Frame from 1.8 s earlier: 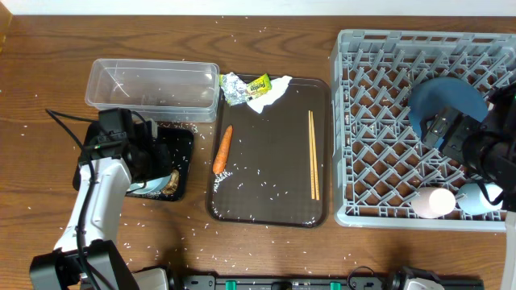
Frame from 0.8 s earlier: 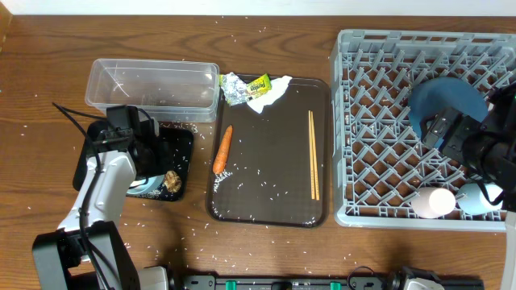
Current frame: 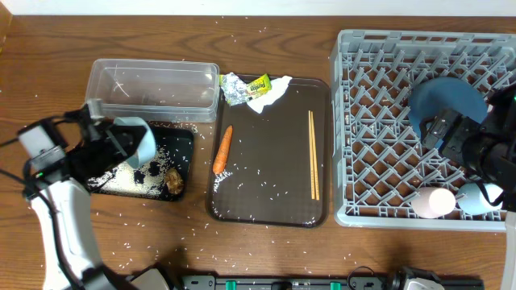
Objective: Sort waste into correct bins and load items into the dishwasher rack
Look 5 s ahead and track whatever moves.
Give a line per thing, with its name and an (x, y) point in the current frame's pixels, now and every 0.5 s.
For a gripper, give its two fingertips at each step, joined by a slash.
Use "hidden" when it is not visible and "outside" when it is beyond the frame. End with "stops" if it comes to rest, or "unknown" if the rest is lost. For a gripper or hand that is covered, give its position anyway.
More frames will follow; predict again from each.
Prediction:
light blue bowl: (135, 142) (148, 148) (152, 147) (152, 149) (150, 150) (149, 150) (152, 146) (159, 141) (175, 117) (239, 97) (334, 106)
robot's left gripper: (142, 128)/(142, 128) (145, 138)/(145, 138) (151, 141)/(151, 141) (152, 144)/(152, 143) (151, 142)/(151, 142) (150, 142)/(150, 141) (148, 141)/(148, 140) (151, 137)/(151, 137) (172, 117)/(172, 118) (256, 91)/(256, 91) (343, 97)/(343, 97)

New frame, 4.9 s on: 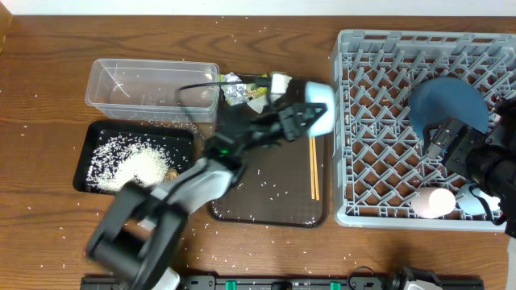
light blue bowl: (320, 109) (373, 106) (376, 109) (364, 111) stops
orange carrot: hidden (223, 151) (223, 151) (223, 151) (223, 151) (223, 151) (223, 151) (223, 151) (225, 150) (226, 154) (206, 155)
robot's left gripper: (330, 101)/(330, 101) (389, 89)/(390, 89) (384, 99)/(390, 95) (346, 84)/(355, 73) (317, 80)/(323, 67) (256, 47)/(269, 29) (217, 115)/(257, 118) (210, 148)/(243, 153) (219, 154)/(236, 158) (222, 163)/(230, 164) (206, 157)/(215, 157)
robot's right gripper: (428, 130)/(474, 153) (427, 130)/(473, 154) (427, 130)/(473, 154) (427, 131)/(473, 154) (426, 132)/(473, 155) (410, 134)/(456, 147) (407, 130)/(453, 141) (407, 130)/(453, 140) (411, 129)/(457, 139) (411, 127)/(458, 138) (414, 127)/(462, 138)

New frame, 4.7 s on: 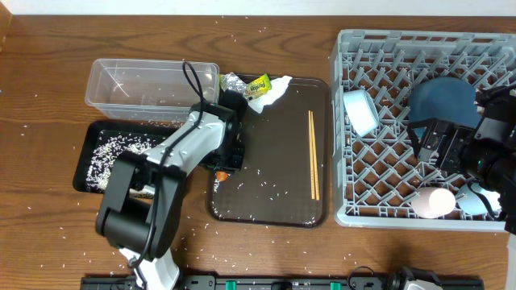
orange carrot: (225, 156) (193, 155) (161, 153) hidden hidden (146, 146) stops
yellow foil wrapper: (244, 88) (244, 88) (244, 88) (244, 88) (244, 88) (244, 88) (244, 87) (235, 82) (198, 67) (173, 83) (170, 90)
robot's left gripper: (219, 168)/(227, 169) (175, 156)/(184, 154) (142, 166)/(150, 157) (144, 174)/(165, 153) (191, 99)/(223, 102) (239, 85)/(264, 94) (245, 98)/(258, 104) (252, 94)/(253, 94) (209, 76)/(210, 77) (189, 65)/(226, 76) (246, 72)/(275, 89)
robot's right gripper: (412, 127)/(459, 138) (415, 127)/(463, 139) (416, 127)/(464, 139) (415, 128)/(464, 140) (413, 118)/(459, 129) (411, 121)/(457, 132) (411, 121)/(457, 132) (407, 119)/(451, 130) (403, 122)/(445, 134) stops

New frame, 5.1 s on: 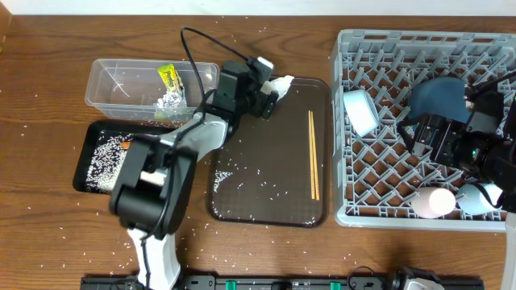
crumpled white napkin: (270, 93) (275, 94) (275, 95) (274, 96) (276, 95) (278, 95) (268, 85) (219, 87) hidden (189, 104) (189, 104)
robot's left gripper: (248, 76)/(275, 92) (263, 93)/(280, 104) (267, 105)/(268, 105) (233, 76)/(255, 83) (260, 94)/(282, 103) (266, 100)/(269, 101) (258, 92)/(259, 92) (191, 90)/(192, 90) (169, 91)/(200, 94) (148, 127)/(187, 127) (158, 164)/(202, 161)
robot's right gripper: (401, 127)/(444, 138) (401, 129)/(444, 140) (400, 132)/(443, 143) (400, 133)/(443, 144) (399, 136)/(442, 148) (399, 137)/(442, 149) (399, 138)/(441, 150) (398, 139)/(441, 151) (398, 142)/(440, 154) (361, 146)/(397, 143) (296, 145)/(330, 144)

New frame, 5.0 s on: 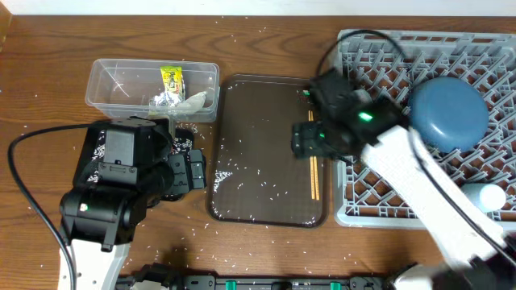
wooden chopstick: (311, 155) (311, 155) (314, 155) (314, 155) (312, 154) (301, 151) (306, 129) (406, 121) (395, 130) stops
robot's right gripper: (296, 145)/(330, 144) (290, 161)/(311, 161) (289, 166)/(309, 166) (291, 162)/(314, 160) (294, 160)/(316, 159) (299, 165)/(299, 165) (309, 139)/(309, 139) (406, 122)/(406, 122) (390, 129)/(409, 130) (318, 131)/(339, 128) (302, 153)/(321, 154)

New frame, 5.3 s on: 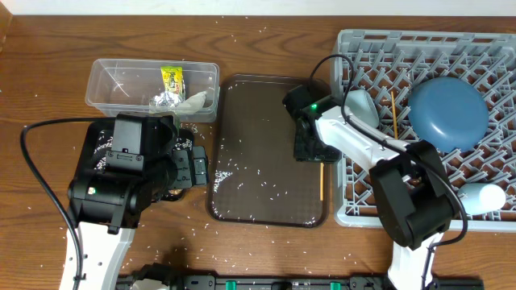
wooden chopstick: (322, 156) (307, 153) (328, 144) (403, 127) (392, 138) stops
robot's right gripper: (307, 157)/(324, 159) (306, 157)/(306, 157) (315, 119)/(315, 119) (403, 119)/(403, 119) (384, 124)/(409, 126) (369, 126)/(414, 125) (420, 182)/(484, 173) (404, 169)/(461, 165) (387, 169)/(437, 165) (377, 167)/(424, 163) (375, 166)/(421, 162)

